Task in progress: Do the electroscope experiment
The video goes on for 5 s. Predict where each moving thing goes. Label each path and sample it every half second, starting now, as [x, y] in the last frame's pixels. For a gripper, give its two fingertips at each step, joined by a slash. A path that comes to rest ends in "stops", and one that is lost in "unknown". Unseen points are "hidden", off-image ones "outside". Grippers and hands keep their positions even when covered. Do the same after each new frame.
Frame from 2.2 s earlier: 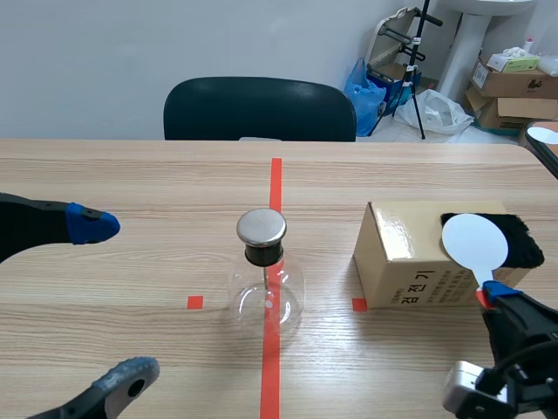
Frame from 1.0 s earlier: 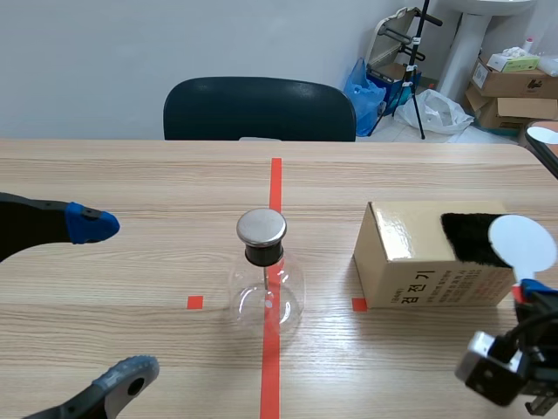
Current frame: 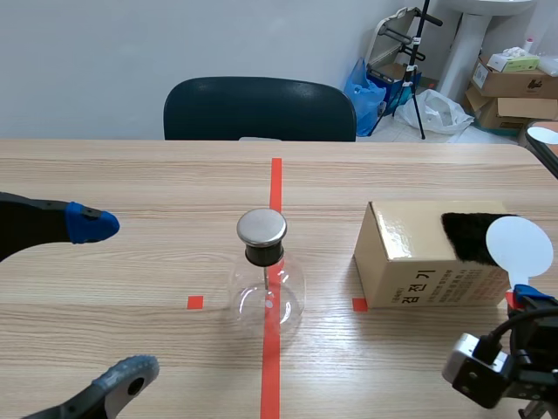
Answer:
white round paddle: [519, 252] [513, 253] [507, 253] [496, 255] [477, 260] [487, 259] [495, 255] [494, 228] [446, 202] [395, 200] [365, 208]
robot's left gripper: [120, 236]/[152, 360] [120, 236]/[152, 359] [120, 236]/[152, 360] [120, 236]/[152, 360] [120, 236]/[152, 360] [121, 238]/[152, 361] [121, 238]/[152, 361] [121, 238]/[152, 361] [144, 289]/[157, 339] [181, 323]/[181, 323] [200, 308]/[200, 308]
robot's right gripper: [515, 304]/[516, 303] [517, 300]/[518, 299] [496, 305]/[497, 303] [490, 304]/[490, 303] [481, 314]/[481, 313] [516, 311]/[517, 310] [498, 308]/[498, 307] [511, 254]/[512, 253] [456, 231]/[457, 229] [396, 238]/[396, 237] [362, 251]/[362, 250]

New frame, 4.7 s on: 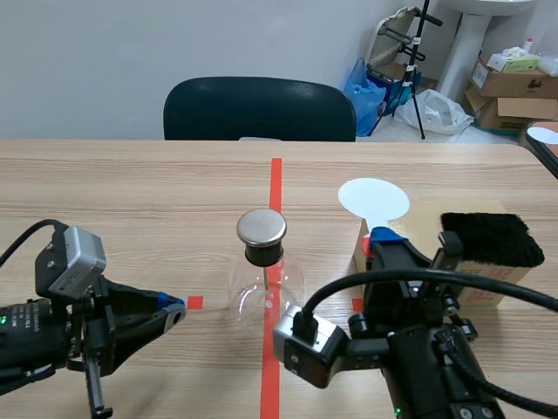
white round paddle: [374, 205] [358, 210] [357, 210] [355, 211] [354, 211] [353, 208] [353, 205] [353, 205] [353, 205] [352, 205] [346, 206]
robot's left gripper: [186, 311]/[186, 311] [209, 310]/[209, 310] [211, 306]/[211, 306] stops
robot's right gripper: [376, 245]/[377, 244] [361, 252]/[361, 250] [360, 252]/[361, 250] [359, 252]/[359, 250] [358, 252]/[359, 251] [358, 245]/[358, 244] stops

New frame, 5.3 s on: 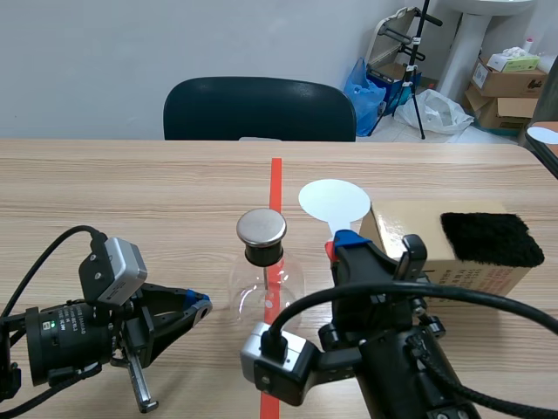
white round paddle: [336, 207] [278, 217] [268, 221] [280, 218] [292, 215] [321, 211] [362, 208] [368, 206] [300, 214] [265, 222] [278, 219]
robot's right gripper: [342, 248]/[342, 247] [293, 261]/[293, 260] [281, 266]/[281, 265] [281, 266]/[281, 265] [283, 265]/[283, 264] [348, 247]/[349, 246] [387, 244]/[387, 243] [373, 244]/[374, 243] [301, 258]/[301, 257] [280, 267]/[280, 265] [280, 267]/[280, 265]

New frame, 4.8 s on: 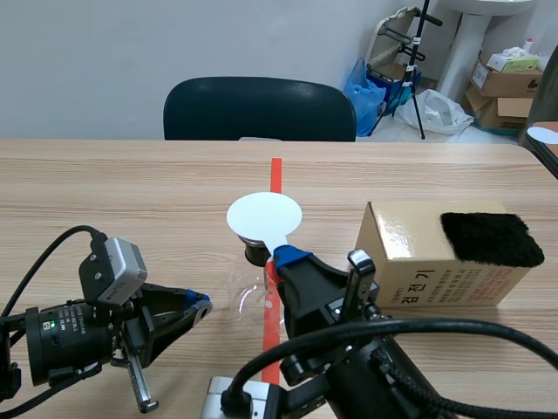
white round paddle: [266, 222] [297, 216] [328, 210] [358, 205] [382, 205] stops
robot's right gripper: [280, 267]/[280, 265] [280, 267]/[280, 265] [305, 257]/[305, 256] [362, 245]/[363, 244] [382, 244]/[383, 243] stops

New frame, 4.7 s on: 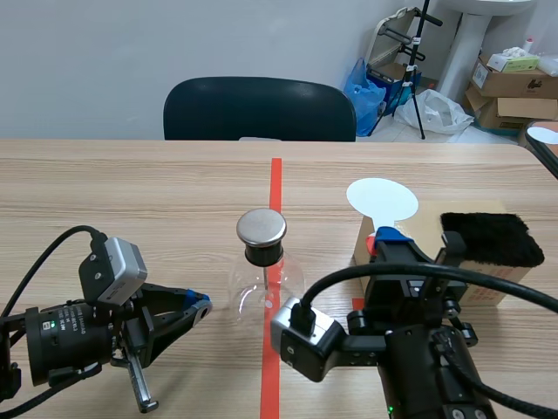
white round paddle: [383, 205] [384, 205] [385, 205] [385, 205] [385, 205] [346, 207] [310, 212] [275, 219] [268, 221] stops
robot's right gripper: [382, 244]/[383, 243] [382, 244]/[383, 243] [384, 244]/[384, 243] [384, 244]/[384, 243] [384, 244]/[384, 243] [371, 245]/[371, 243] [303, 257]/[303, 256] [281, 266]/[281, 265] stops

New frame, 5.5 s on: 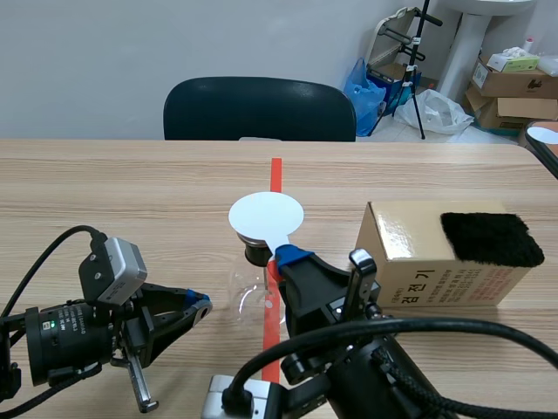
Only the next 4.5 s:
white round paddle: [268, 221] [268, 221] [268, 221] [268, 221] [285, 217] [351, 207] [389, 206] [372, 207] [295, 215] [264, 223]
robot's right gripper: [281, 266]/[281, 265] [281, 266]/[281, 265] [281, 266]/[281, 265] [281, 266]/[281, 265] [290, 262]/[291, 261] [359, 246]/[359, 244] [393, 244]/[394, 243] [373, 244]/[374, 243] [298, 259]/[298, 258] [279, 267]/[279, 266]

